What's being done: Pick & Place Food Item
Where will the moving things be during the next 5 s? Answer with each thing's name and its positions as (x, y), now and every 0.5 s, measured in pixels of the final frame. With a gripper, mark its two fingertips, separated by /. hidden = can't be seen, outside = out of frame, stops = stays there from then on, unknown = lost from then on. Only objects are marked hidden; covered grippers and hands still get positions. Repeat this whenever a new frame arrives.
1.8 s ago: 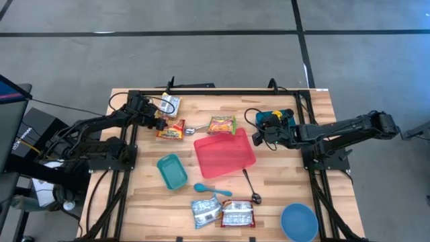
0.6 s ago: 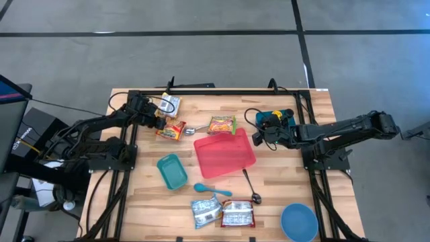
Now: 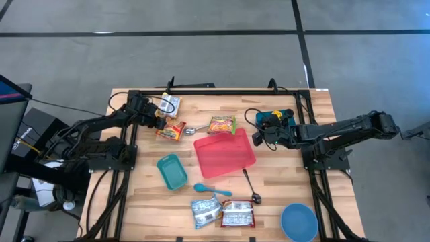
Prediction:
red-orange snack bag: (171, 130) (174, 127) (180, 127) (186, 128) (188, 132) (195, 129) (201, 129) (203, 129) stops
robot's left gripper: (165, 123)/(165, 123) (170, 119)/(170, 119) (175, 118)/(175, 118) (179, 122)/(179, 122) (179, 126)/(179, 126) (186, 122)/(186, 122) (194, 123)/(194, 123) stops
robot's right gripper: (256, 124)/(259, 122) (256, 124)/(259, 122) (256, 124)/(259, 122) (256, 124)/(259, 122) (256, 124)/(259, 122) (254, 123)/(258, 121) (248, 126)/(251, 123) (239, 132)/(242, 129) (225, 136)/(227, 132) (220, 138)/(223, 130) (220, 138)/(223, 130)

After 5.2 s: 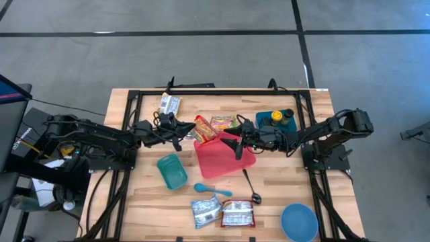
red-orange snack bag: (205, 130) (211, 133) (212, 132) (212, 132) (211, 132) (211, 132) (211, 132) (210, 132) (212, 136) (227, 134) (239, 138)
robot's left gripper: (196, 124)/(196, 124) (204, 128)/(204, 128) (204, 127)/(204, 127) (204, 127)/(204, 127) (204, 126)/(204, 126) (204, 126)/(204, 127) (204, 126)/(205, 131) (201, 123)/(203, 132) (195, 122)/(197, 130) stops
robot's right gripper: (220, 139)/(224, 131) (221, 140)/(224, 132) (221, 140)/(224, 132) (221, 140)/(223, 134) (222, 137)/(223, 136) (222, 137)/(222, 137) (222, 137)/(222, 137) (223, 137)/(223, 137) (227, 141)/(227, 141) (243, 142)/(243, 142) (252, 146)/(252, 146)

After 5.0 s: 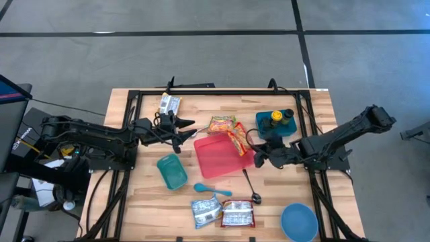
red-orange snack bag: (239, 138) (243, 143) (244, 144) (244, 145) stops
robot's left gripper: (195, 122)/(197, 130) (195, 123)/(197, 130) (195, 122)/(197, 129) (195, 122)/(197, 129) (195, 123)/(197, 129) (195, 123)/(197, 130) (195, 123)/(197, 130) (191, 117)/(195, 124) (178, 109)/(184, 114) (171, 110)/(176, 113) (160, 109)/(166, 110)
robot's right gripper: (252, 146)/(252, 146) (253, 149)/(253, 149) (253, 151)/(254, 151) (254, 151)/(255, 151) (253, 151)/(256, 150) (254, 151)/(258, 149) (256, 147)/(260, 144) (256, 144)/(260, 142) (256, 144)/(259, 141) (255, 139)/(259, 136) (254, 139)/(257, 136)

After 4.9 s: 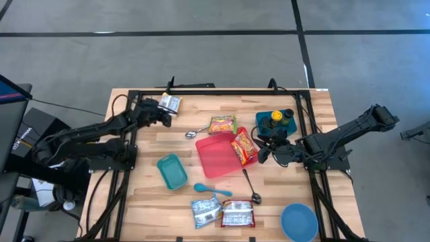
robot's left gripper: (163, 109)/(169, 111) (154, 107)/(160, 109) (153, 110)/(159, 112) (154, 111)/(160, 114) (154, 111)/(159, 114) (158, 114)/(164, 116) (160, 113)/(165, 115) (157, 111)/(163, 112) (154, 106)/(160, 107) (154, 111)/(157, 112) (157, 113)/(157, 113)

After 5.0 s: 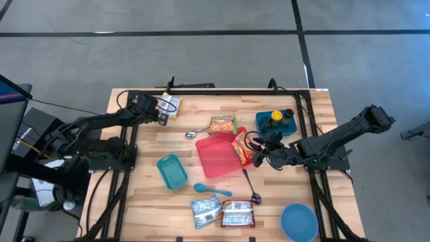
yellow and white snack bag: (169, 106) (172, 106) (173, 106) (173, 106) (173, 106) (174, 106) (175, 106) (177, 107) (179, 110) (184, 117) (188, 124)
robot's left gripper: (157, 113)/(157, 113) (166, 115)/(166, 115) (176, 117)/(176, 117) (168, 119)/(170, 120) (166, 117)/(172, 120) (169, 117)/(173, 119) (171, 118)/(172, 118) (174, 118)/(174, 118) (180, 114)/(180, 114) (184, 115)/(184, 115) (186, 120)/(186, 120)
robot's right gripper: (249, 143)/(253, 139) (249, 143)/(252, 139) (249, 143)/(252, 139) (249, 143)/(252, 139) (249, 143)/(252, 139) (249, 143)/(252, 139) (249, 143)/(252, 139) (249, 143)/(252, 139) (249, 143)/(252, 139) (248, 142)/(251, 138) (243, 134)/(246, 130)

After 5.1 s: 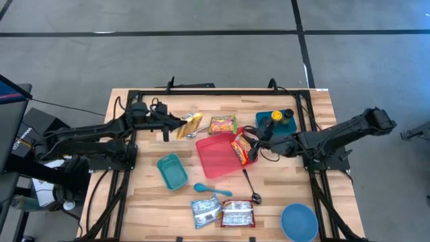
yellow and white snack bag: (189, 126) (193, 140) (198, 148) (202, 154) (204, 155) (205, 156) (207, 157) (207, 156) (207, 156) (208, 155) (208, 152)
robot's left gripper: (187, 122)/(187, 122) (190, 137)/(190, 137) (197, 145)/(197, 145) (199, 153)/(199, 153) (200, 155)/(200, 155) (200, 154)/(200, 154) (205, 155)/(205, 155) (206, 155)/(206, 155) (206, 155)/(206, 155) (206, 154)/(206, 155) (207, 147)/(204, 153)
robot's right gripper: (241, 135)/(244, 130) (235, 140)/(237, 135) (228, 150)/(229, 140) (220, 153)/(220, 143) (219, 156)/(218, 145) (219, 157)/(218, 146) (219, 157)/(218, 146) (220, 158)/(219, 148) (220, 155)/(219, 150) stops

